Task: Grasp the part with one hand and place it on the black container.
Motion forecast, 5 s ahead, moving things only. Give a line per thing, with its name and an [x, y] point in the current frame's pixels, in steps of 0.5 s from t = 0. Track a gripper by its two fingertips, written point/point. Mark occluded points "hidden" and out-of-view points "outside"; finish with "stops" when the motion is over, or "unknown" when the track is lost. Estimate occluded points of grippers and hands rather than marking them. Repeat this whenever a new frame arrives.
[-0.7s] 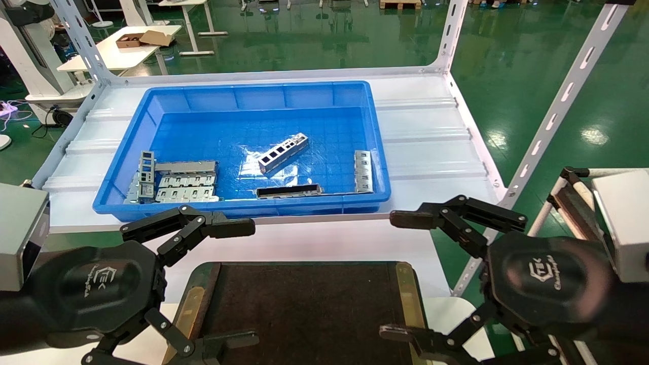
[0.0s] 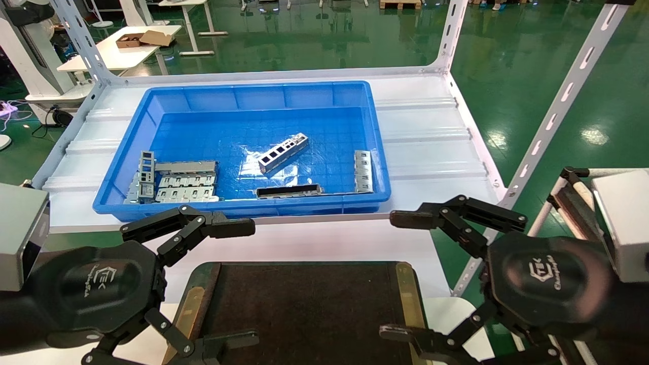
perforated metal bracket: [283, 153] [283, 153] [283, 153] [283, 153] [283, 153] [283, 153] [284, 153] [308, 123] [337, 203] [347, 310] [321, 320]
robot's left gripper: [241, 331]/[241, 240] [256, 283]/[247, 209] [292, 175]/[268, 136] [300, 139]/[271, 118] [297, 151]/[269, 133] [291, 156]/[269, 143] [287, 150]/[276, 144] [304, 116]/[298, 113] [331, 180]/[327, 174] [339, 300]/[335, 294] [317, 308]/[312, 307]
robot's right gripper: [390, 332]/[390, 217] [390, 332]/[390, 217] [390, 332]/[390, 217] [390, 332]/[390, 217] [388, 329]/[388, 218] [379, 313]/[380, 227] [369, 286]/[371, 248] [367, 270]/[368, 262] stops

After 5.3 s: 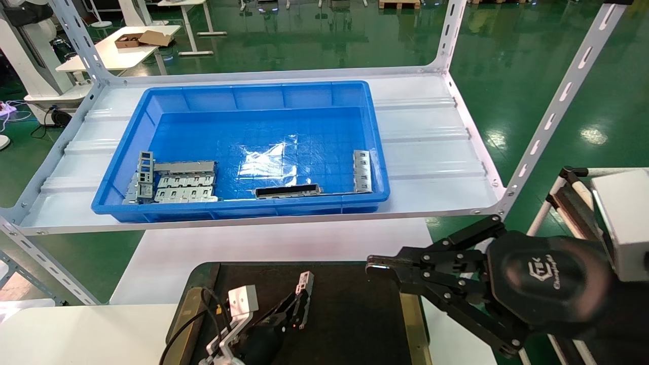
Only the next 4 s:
robot's left gripper: [306, 296]/[300, 297] [310, 293]/[304, 294] [308, 301]/[302, 302] [311, 300]/[304, 301] [309, 294]/[293, 293] [300, 306]/[275, 291] [288, 319]/[263, 286] [273, 314]/[252, 271] [257, 296]/[239, 247]
robot's right gripper: [367, 269]/[367, 263] [367, 269]/[367, 263] [367, 269]/[367, 263] [367, 270]/[368, 261] [369, 284]/[370, 249] [378, 312]/[380, 228] [388, 329]/[388, 218] stops

